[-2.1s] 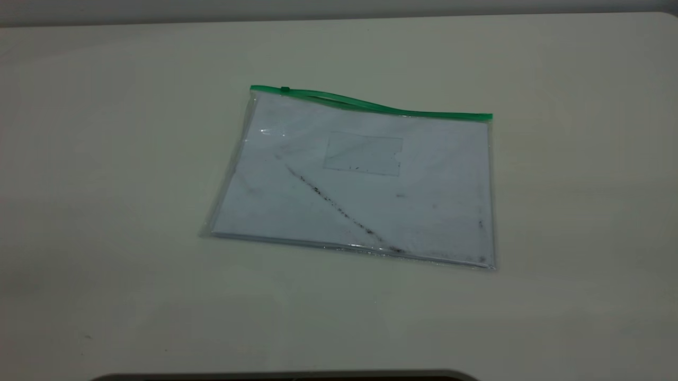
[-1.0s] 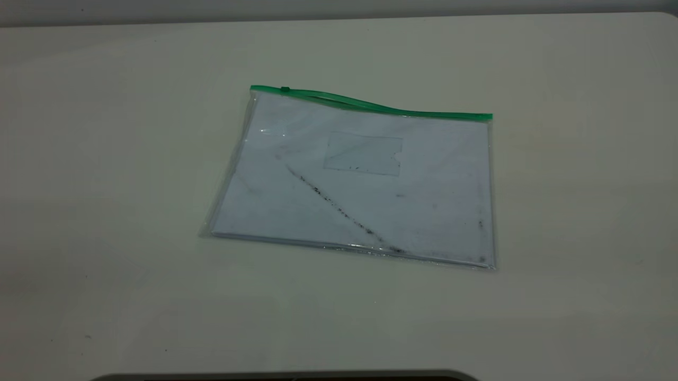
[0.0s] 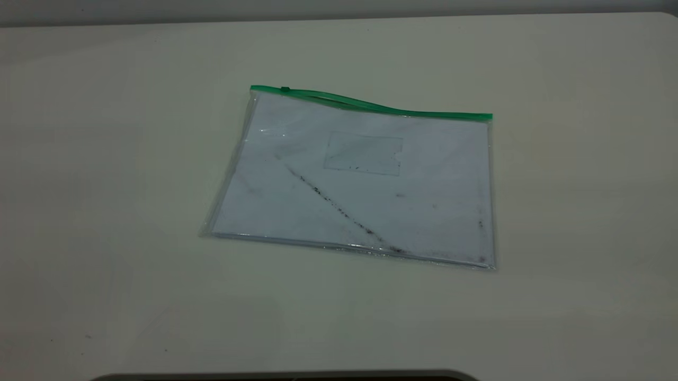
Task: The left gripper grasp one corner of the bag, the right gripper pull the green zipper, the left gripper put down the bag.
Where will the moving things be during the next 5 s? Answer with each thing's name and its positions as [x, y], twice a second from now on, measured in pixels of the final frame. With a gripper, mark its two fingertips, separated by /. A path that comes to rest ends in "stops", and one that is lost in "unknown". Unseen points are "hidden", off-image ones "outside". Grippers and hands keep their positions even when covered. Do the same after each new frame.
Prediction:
clear plastic bag with green zipper: [361, 178] [361, 178] [361, 178] [361, 178] [361, 178] [361, 178] [363, 178] [373, 180] [382, 186] [384, 195] [386, 203]
robot's left gripper: outside outside outside/[48, 19] [134, 60]/[167, 51] [199, 86]/[228, 81] [239, 112]/[267, 110] [256, 109]/[282, 106] [281, 103]/[289, 102] [293, 105]/[294, 106] [289, 50]/[288, 52] [314, 65]/[313, 67]
robot's right gripper: outside outside outside outside outside outside outside outside outside outside [524, 4]/outside

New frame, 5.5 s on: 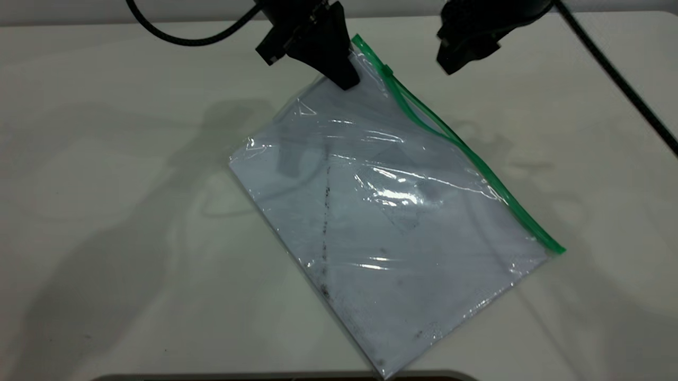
clear plastic bag with green zipper: [388, 212] [395, 217] [402, 223] [407, 228] [404, 229] [403, 230] [403, 230] [405, 229] [407, 229] [406, 222] [394, 196]
robot's left gripper: [358, 83]/[356, 85] [381, 83]/[379, 86] [396, 79]/[395, 82] [395, 89]/[393, 92] [389, 96]/[387, 99] [388, 96]/[386, 99] [389, 95]/[387, 98] [393, 93]/[391, 96] [396, 91]/[395, 94] [399, 85]/[398, 88] [380, 58]/[379, 61]
robot's right gripper: [445, 62]/[480, 38] [432, 74]/[466, 52] [396, 85]/[425, 65] [380, 69]/[410, 49] [382, 85]/[410, 67] [415, 87]/[439, 74] [405, 94]/[429, 82] [396, 86]/[415, 78] [403, 83]/[407, 81] [406, 82]/[410, 81] [409, 77]/[413, 75]

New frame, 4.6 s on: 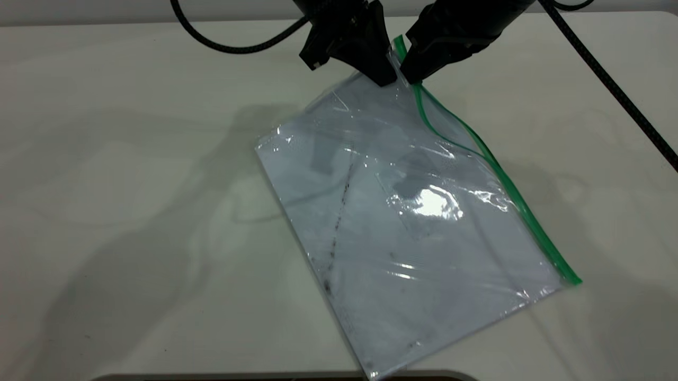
clear plastic bag with green zipper: [406, 220] [388, 190] [366, 169] [354, 158] [362, 163] [369, 168] [359, 154] [349, 140] [344, 132] [348, 134] [351, 143]
robot's left gripper: [398, 77]/[397, 79] [372, 53]/[370, 56] [343, 42]/[342, 44] [324, 33]/[323, 35] [345, 43]/[343, 45] [354, 45]/[353, 48] [352, 31]/[351, 33] [338, 8]/[337, 11] outside/[319, 0] outside/[315, 2] [306, 8]/[305, 11]
robot's right gripper: [406, 79]/[410, 77] [410, 77]/[414, 75] [415, 105]/[418, 103] [417, 105]/[425, 100] [398, 81]/[427, 63] [405, 89]/[415, 82] [408, 85]/[409, 84] [406, 80]/[408, 79] [414, 92]/[415, 91] [442, 121]/[443, 120] [469, 148]/[470, 147]

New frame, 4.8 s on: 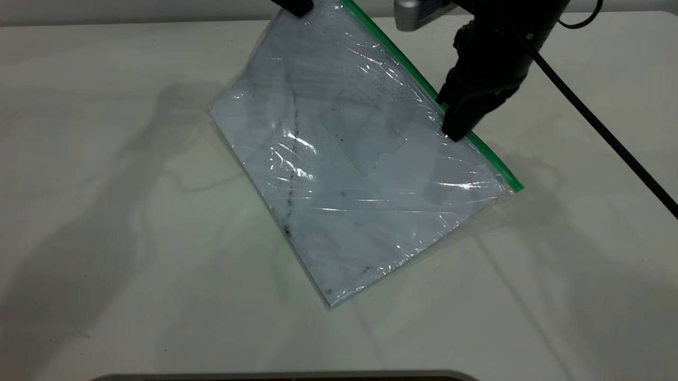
clear plastic bag with green zipper: [353, 140] [348, 149] [343, 158] [318, 148] [313, 161] [318, 171] stops
robot's left gripper: [308, 7]/[307, 9] [296, 15]/[295, 17] [287, 20]/[286, 22] [271, 25]/[270, 28] [290, 22]/[287, 36] outside/[290, 21] outside outside outside outside outside
robot's right gripper: [456, 136]/[458, 134] [478, 156]/[480, 154] [496, 177]/[498, 175] [506, 183]/[513, 177] [478, 169]/[505, 148] [473, 132]/[500, 109] outside outside outside outside outside

